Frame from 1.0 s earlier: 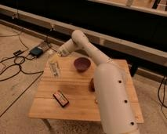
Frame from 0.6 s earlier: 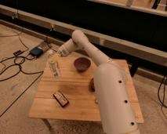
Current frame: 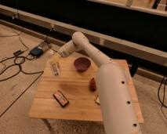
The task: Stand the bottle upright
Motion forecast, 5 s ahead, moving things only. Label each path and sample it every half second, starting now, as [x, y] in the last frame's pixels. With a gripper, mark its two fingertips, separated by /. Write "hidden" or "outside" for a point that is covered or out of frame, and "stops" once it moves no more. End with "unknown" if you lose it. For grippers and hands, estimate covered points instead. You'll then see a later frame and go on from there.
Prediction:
clear plastic bottle: [55, 65] [56, 64] [56, 66] [57, 68] [58, 70] [59, 71] [59, 70] [60, 70] [61, 71] stops
robot's right gripper: [52, 62]/[52, 61] [53, 63]/[53, 62] [52, 64]/[53, 63] [53, 67]/[53, 66] [55, 70]/[55, 69] [55, 69]/[55, 69] [56, 66]/[56, 65] [56, 68]/[57, 67] [58, 69]/[59, 68] [58, 72]/[60, 69] [58, 77]/[62, 66]

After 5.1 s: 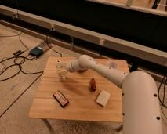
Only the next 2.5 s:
robot's right gripper: [58, 78]/[62, 65] [58, 79]/[63, 66] [60, 78]/[64, 65] [63, 77]/[66, 65] [66, 76]/[66, 63] [66, 75]/[66, 62]

